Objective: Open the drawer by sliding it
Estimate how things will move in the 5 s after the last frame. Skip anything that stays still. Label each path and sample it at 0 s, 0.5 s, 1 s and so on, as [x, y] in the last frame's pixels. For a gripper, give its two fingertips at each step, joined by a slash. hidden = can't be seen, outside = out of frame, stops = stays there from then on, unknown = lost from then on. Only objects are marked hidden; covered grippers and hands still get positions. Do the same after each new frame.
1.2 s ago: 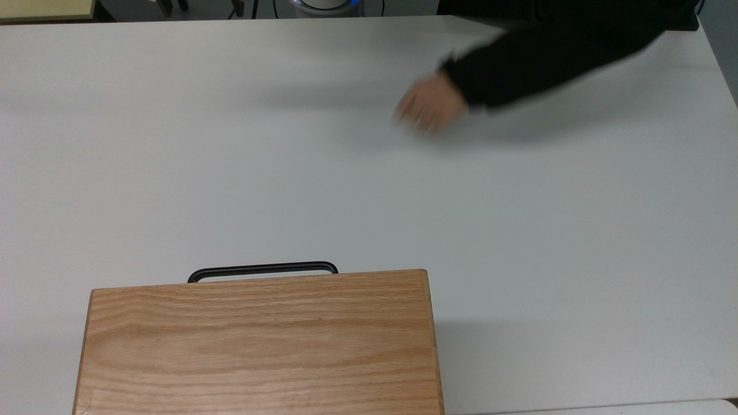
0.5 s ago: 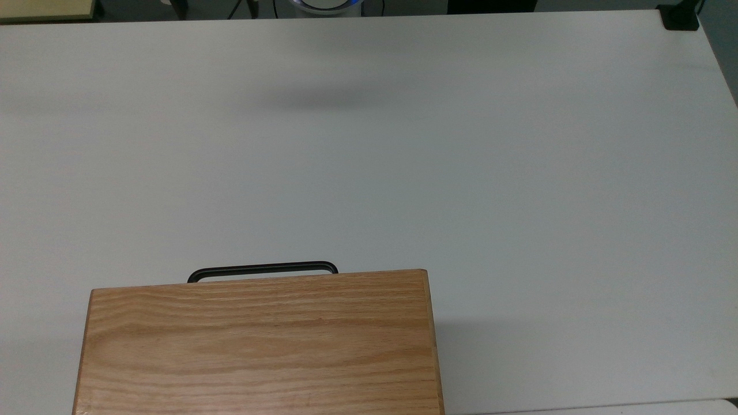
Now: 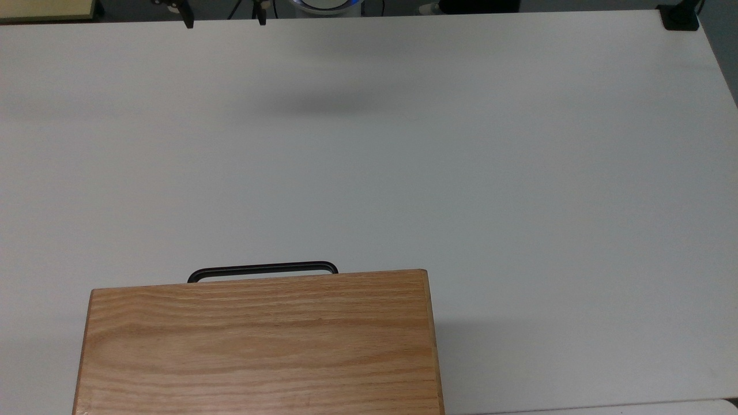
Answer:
wooden drawer with black handle: [264, 370] [264, 370] [264, 370] [264, 370] [264, 370] [264, 370] [262, 368] [257, 347] [251, 284] [249, 236] [250, 214]
gripper: [194, 23]/[260, 21] [224, 56]/[287, 55] [242, 125]/[262, 146] [280, 206]/[291, 228] [279, 247]/[282, 265] [275, 260]/[276, 276] [271, 275]/[272, 280] [256, 254]/[256, 259] [252, 179]/[253, 183] [248, 135]/[249, 138] [251, 97]/[255, 101]

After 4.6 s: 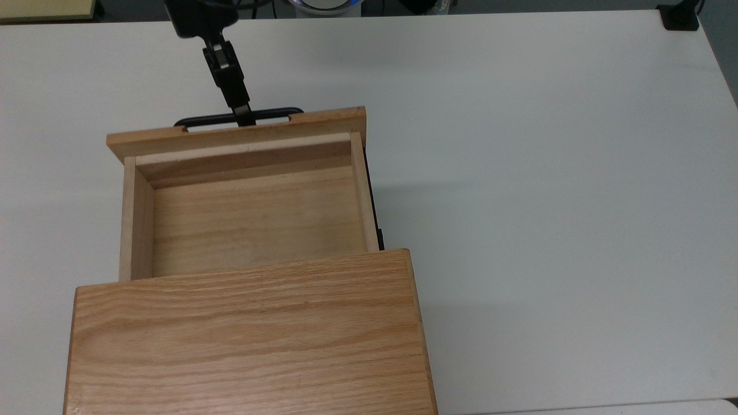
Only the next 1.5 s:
wooden drawer with black handle: [249, 226] [250, 209] stops
gripper: [248, 125]/[249, 129] [250, 76]/[259, 82] outside outside

